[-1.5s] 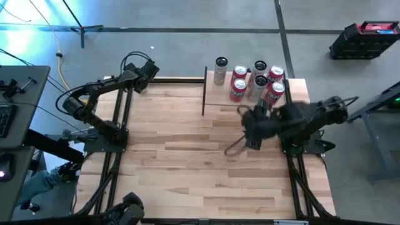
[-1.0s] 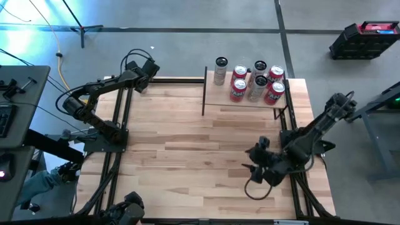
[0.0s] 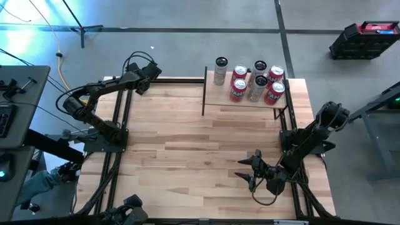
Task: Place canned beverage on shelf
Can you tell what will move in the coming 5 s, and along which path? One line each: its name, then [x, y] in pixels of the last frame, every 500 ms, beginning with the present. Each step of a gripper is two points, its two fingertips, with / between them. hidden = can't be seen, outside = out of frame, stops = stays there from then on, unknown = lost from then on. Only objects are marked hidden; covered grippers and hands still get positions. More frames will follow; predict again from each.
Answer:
robot's left gripper: [129, 77]/[140, 71] [130, 77]/[140, 72] [131, 76]/[139, 72] [131, 71]/[141, 69] [153, 80]/[162, 84] [177, 94]/[185, 102] [202, 91]/[212, 98] [205, 83]/[215, 86] [204, 77]/[216, 81] stops
robot's right gripper: [235, 173]/[237, 162] [235, 173]/[237, 163] [235, 173]/[237, 163] [234, 163]/[238, 153] [232, 159]/[237, 150] [230, 157]/[235, 149] [230, 158]/[234, 149] [229, 161]/[234, 152] [227, 157]/[232, 149] [227, 160]/[231, 152] [227, 161]/[231, 152]

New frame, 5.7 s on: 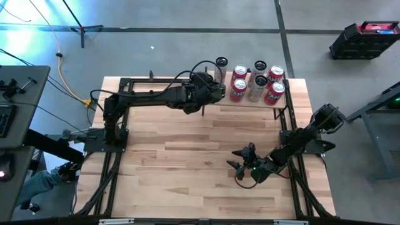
robot's left gripper: [202, 77]/[214, 79] [205, 78]/[217, 79] [207, 77]/[219, 79] [206, 76]/[218, 78] [205, 75]/[218, 77] [206, 75]/[219, 77] [209, 75]/[222, 77] [209, 75]/[222, 77] [211, 77]/[223, 80] stops

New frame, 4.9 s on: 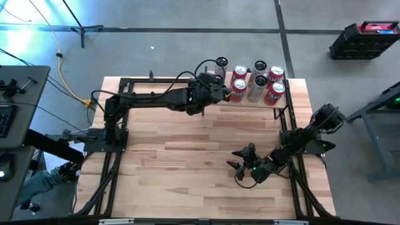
robot's left gripper: [210, 78]/[223, 81] [208, 76]/[221, 80] [203, 88]/[215, 94] [202, 84]/[214, 89] [205, 84]/[217, 89] [209, 81]/[221, 86] [212, 85]/[223, 91] [212, 86]/[224, 91] [210, 84]/[222, 89] stops

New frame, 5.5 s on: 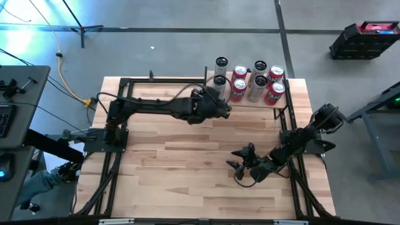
robot's left gripper: [211, 91]/[223, 97] [209, 92]/[220, 97] [211, 89]/[222, 94] [210, 87]/[222, 91] [212, 86]/[223, 90] [211, 85]/[223, 90] [210, 93]/[222, 99] [203, 102]/[215, 109] [177, 117]/[189, 125] [164, 128]/[172, 136] [180, 145]/[180, 155]
robot's right gripper: [226, 161]/[230, 153] [226, 161]/[230, 153] [226, 161]/[230, 153] [226, 161]/[230, 153] [226, 161]/[230, 153] [226, 161]/[230, 153] [226, 161]/[230, 153] [226, 161]/[230, 153] [226, 161]/[230, 153] [217, 159]/[220, 150] [206, 149]/[206, 141]

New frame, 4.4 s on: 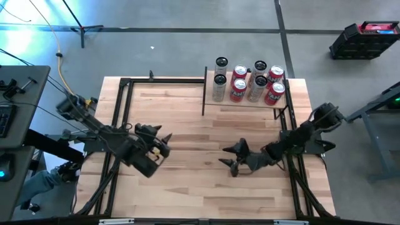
robot's left gripper: [162, 125]/[172, 133] [179, 145]/[179, 156] [176, 132]/[175, 139] [159, 121]/[159, 121] [154, 125]/[154, 125] [155, 138]/[155, 138] [157, 137]/[157, 137] stops
robot's right gripper: [220, 159]/[224, 150] [208, 152]/[209, 143] [211, 134]/[211, 130] [242, 119]/[242, 119] [251, 122]/[251, 122] [251, 128]/[251, 128] [249, 136]/[249, 136] [249, 127]/[249, 127] stops

